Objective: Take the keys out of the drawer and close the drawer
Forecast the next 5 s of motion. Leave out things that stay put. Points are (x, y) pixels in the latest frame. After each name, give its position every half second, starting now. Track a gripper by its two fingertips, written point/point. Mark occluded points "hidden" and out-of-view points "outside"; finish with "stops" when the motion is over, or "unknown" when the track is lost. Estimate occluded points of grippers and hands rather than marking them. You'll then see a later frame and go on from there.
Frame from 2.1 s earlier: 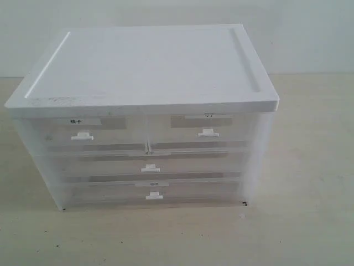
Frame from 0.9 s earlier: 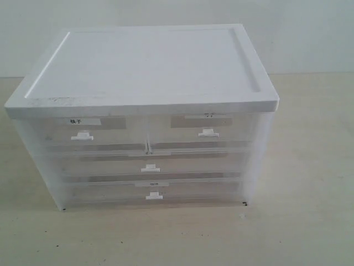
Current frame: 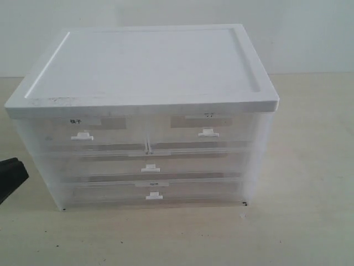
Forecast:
white plastic drawer cabinet: (144, 114) (144, 114) (144, 114) (144, 114) (144, 114) (144, 114) (145, 112) (147, 110) (151, 108) (151, 108) (148, 109)
small clear plastic drawer: (202, 125) (202, 125) (202, 125) (202, 125) (202, 125) (202, 125) (204, 122) (207, 118) (211, 113) (210, 114) (207, 116)
robot's left gripper: (23, 165)/(25, 166) (36, 144)/(38, 145) (46, 143)/(48, 144) (46, 141)/(47, 141) (52, 141)/(53, 142) (54, 144)/(56, 145) (55, 144)/(57, 145) (58, 146)/(59, 147) stops
robot's right gripper: outside (294, 22)/(298, 18) (229, 109)/(234, 92) (222, 170)/(222, 147) (218, 156)/(218, 130) (209, 152)/(210, 127) (212, 141)/(214, 117) (207, 141)/(209, 118) (219, 135)/(220, 113) (222, 120)/(223, 119) (216, 127)/(216, 126)

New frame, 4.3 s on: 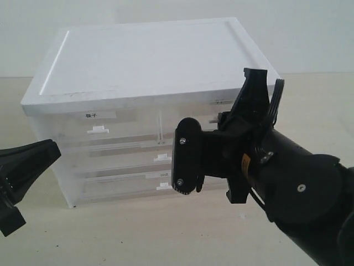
white plastic drawer cabinet: (152, 108) (149, 109) (146, 110) (145, 110) (147, 109) (149, 108) (147, 109) (145, 110) stops
small clear plastic drawer: (211, 113) (208, 115) (205, 117) (203, 119) (206, 116) (208, 114) (208, 124) (209, 134) (209, 144) stops
robot's right gripper: (223, 121)/(224, 119) (203, 124)/(203, 123) (211, 136)/(213, 124) (199, 146)/(201, 114) (211, 138)/(217, 110) (216, 124)/(216, 122) (214, 142)/(214, 140) (212, 175)/(212, 174) (209, 186)/(209, 185) (190, 216)/(204, 153) (232, 169)/(250, 110)

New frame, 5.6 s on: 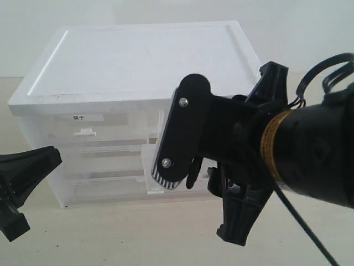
white plastic drawer cabinet: (143, 110) (143, 110) (145, 111) (145, 111) (145, 111) (145, 111) (146, 111) (147, 110) (150, 109) stops
small clear plastic drawer: (210, 146) (211, 150) (223, 163) (225, 166) (225, 166) (225, 166) (226, 166) (229, 163) (235, 158) stops
bunch of keys with blue fob: hidden (209, 102) (211, 113) (210, 114) (210, 114) (210, 114) (211, 113) (212, 111) (213, 108) stops
robot's right gripper: (214, 170)/(226, 127) (220, 170)/(222, 157) (232, 189)/(232, 183) (233, 219)/(237, 172) (211, 178)/(231, 130) (188, 151)/(228, 113) (181, 136)/(223, 114) (180, 132)/(219, 117) (191, 127)/(219, 117) (203, 119)/(203, 119) (202, 152)/(226, 117)

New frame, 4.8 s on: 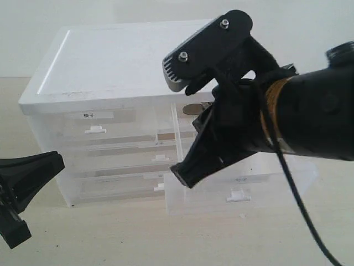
small clear plastic drawer: (235, 157) (234, 158) (234, 160) (233, 161) (240, 168) (246, 176) (249, 184) (245, 183) stops
bunch of keys with blue fob: (213, 108) (213, 109) (213, 110) (213, 111) (215, 115) (218, 120) (223, 129) stops
robot's right gripper: (199, 122)/(204, 118) (249, 242)/(251, 180) (251, 223)/(248, 168) (249, 188)/(249, 183) (259, 195)/(259, 190) (272, 221)/(271, 216) (276, 223)/(275, 219) (261, 245)/(253, 195) (223, 185)/(244, 144) (211, 133)/(254, 109) (194, 142)/(231, 123)

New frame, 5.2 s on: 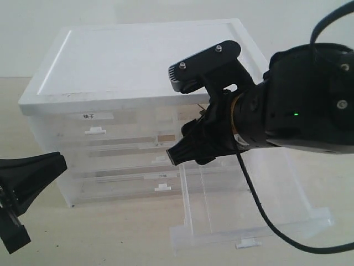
bunch of keys with blue fob: (219, 129) (215, 130) (217, 129) (221, 128) (207, 136) (182, 152) (156, 168) hidden hidden (155, 256) (155, 256)
robot's left gripper: (64, 158)/(66, 160) (65, 158)/(66, 160) (65, 158)/(66, 160) (65, 158)/(66, 160) (65, 158)/(66, 159) (64, 160)/(65, 162) (59, 154)/(60, 155) (58, 153)/(60, 154) (59, 153)/(60, 155) (66, 166)/(68, 168) (120, 255)/(120, 260)
robot's right gripper: (194, 142)/(227, 125) (203, 136)/(216, 127) (215, 122)/(230, 113) (217, 103)/(234, 92) (197, 67)/(217, 56) (124, 95)/(143, 83) (121, 146)/(136, 134) (137, 156)/(150, 143) (134, 154)/(150, 136) (135, 146)/(152, 129) (154, 87)/(177, 71)

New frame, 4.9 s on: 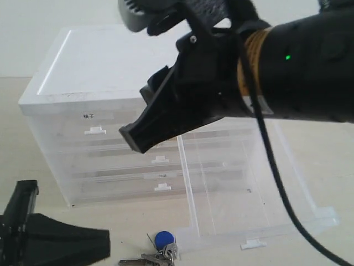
white plastic drawer cabinet: (150, 109) (150, 109) (150, 109) (150, 109) (150, 109) (150, 109) (150, 109) (150, 109) (150, 109) (161, 102) (169, 95)
small clear plastic drawer: (247, 185) (247, 185) (247, 185) (247, 185) (247, 185) (247, 185) (247, 185) (247, 185) (249, 182) (246, 155) (256, 137)
bunch of keys with blue fob: (155, 256) (155, 256) (156, 255) (159, 247) (159, 245) (160, 243) (160, 229) (160, 223) stops
robot's left gripper: (106, 233)/(107, 237) outside outside (148, 248)/(149, 250) (145, 228)/(146, 230) outside (152, 232)/(153, 234) (158, 252)/(159, 256) outside (205, 207)/(207, 210) (204, 165)/(205, 167)
robot's right gripper: (144, 97)/(166, 81) (207, 82)/(230, 66) (216, 90)/(239, 72) (217, 90)/(239, 73) (215, 89)/(238, 72) (213, 90)/(235, 73) (213, 90)/(235, 73) (229, 97)/(235, 92) (241, 90)/(242, 89) (245, 89)/(246, 89) (253, 89)/(253, 89)

